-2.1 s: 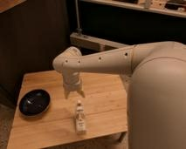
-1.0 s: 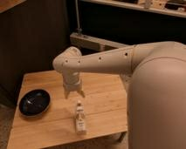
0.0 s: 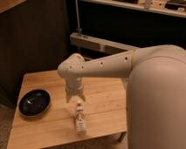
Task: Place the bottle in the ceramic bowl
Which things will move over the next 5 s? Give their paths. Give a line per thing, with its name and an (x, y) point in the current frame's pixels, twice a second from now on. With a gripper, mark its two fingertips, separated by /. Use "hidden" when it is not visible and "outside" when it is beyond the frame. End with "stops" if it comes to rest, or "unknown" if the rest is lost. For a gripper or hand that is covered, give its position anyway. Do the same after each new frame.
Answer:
clear plastic bottle with white label: (81, 119) (81, 119) (81, 119) (78, 118) (76, 117) (74, 114) (71, 103) (62, 96) (57, 91) (52, 91) (48, 90)
robot's right gripper: (66, 99)/(84, 97) (67, 106)/(84, 104) (67, 111)/(83, 108) (70, 116)/(82, 113) (75, 114)/(77, 114) (73, 108)/(75, 108) (73, 97)/(74, 97) (65, 90)/(67, 90) (61, 86)/(62, 86) (58, 85)/(59, 85) (55, 85)/(56, 86)

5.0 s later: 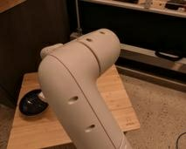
clear plastic bottle with white label: (48, 90) (48, 90) (47, 90) (47, 90) (49, 90) (50, 89) (48, 89) (45, 91) (43, 92) (40, 91) (37, 90)
robot's right gripper: (55, 85)/(56, 86) (55, 85)/(56, 86) (55, 85)/(56, 86) (55, 85)/(56, 86) (55, 85)/(56, 86) (55, 85)/(56, 85) (50, 85)/(51, 86) (45, 87)/(46, 87) (43, 87)/(44, 88) (39, 85)/(40, 85) (35, 84)/(37, 85)

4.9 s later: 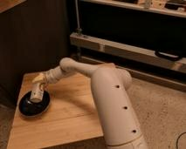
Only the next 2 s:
clear plastic bottle with white label: (37, 90) (35, 91) (35, 92) (35, 98) (34, 102)
robot's right gripper: (36, 84)/(37, 84) (27, 84)/(36, 87) (22, 84)/(39, 89) (23, 84)/(39, 88) (26, 83)/(41, 89)

